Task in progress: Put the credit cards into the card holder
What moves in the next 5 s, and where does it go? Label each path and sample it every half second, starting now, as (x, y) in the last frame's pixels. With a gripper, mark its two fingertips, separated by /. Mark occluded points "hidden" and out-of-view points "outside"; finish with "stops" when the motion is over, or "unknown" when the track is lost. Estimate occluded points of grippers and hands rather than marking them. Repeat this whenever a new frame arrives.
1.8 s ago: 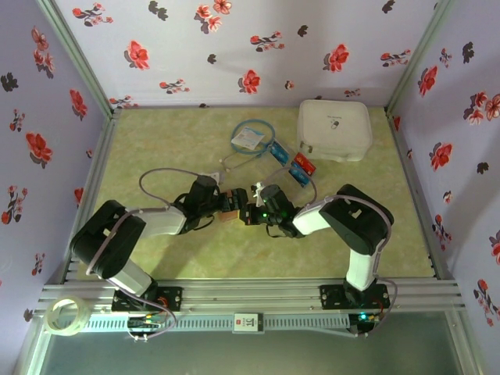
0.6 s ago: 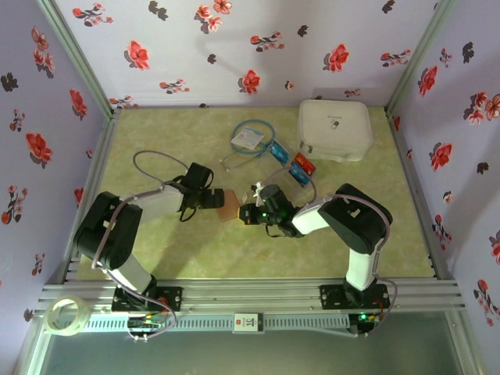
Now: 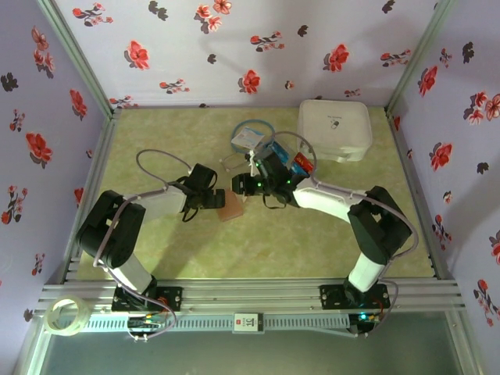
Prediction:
robot's right gripper: (234, 184)/(242, 184) (245, 194)/(251, 193) (246, 195)/(249, 194) (248, 193)/(248, 193) (241, 194)/(241, 193) (232, 200)/(232, 200) stops

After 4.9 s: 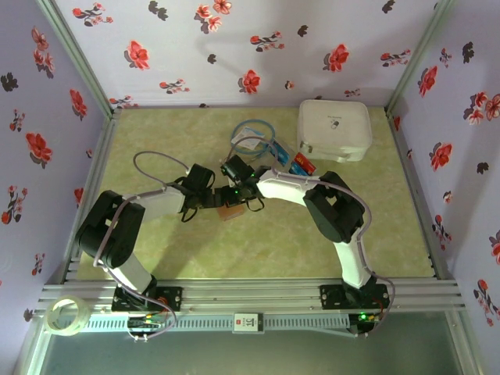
robot's left gripper: (191, 200)/(217, 198) (192, 200)/(218, 197) (192, 200)/(218, 196) (192, 199)/(218, 196) (189, 200)/(214, 196) (181, 203)/(208, 199) stops

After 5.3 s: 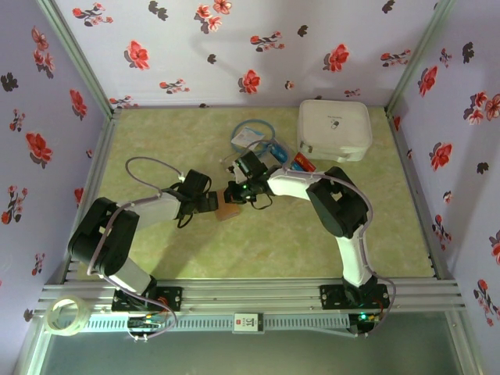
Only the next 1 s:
robot's left gripper: (185, 204)/(210, 201) (185, 204)/(210, 201) (175, 189)/(201, 185)
robot's right gripper: (226, 202)/(226, 202) (226, 203)/(226, 203) (214, 189)/(236, 189)

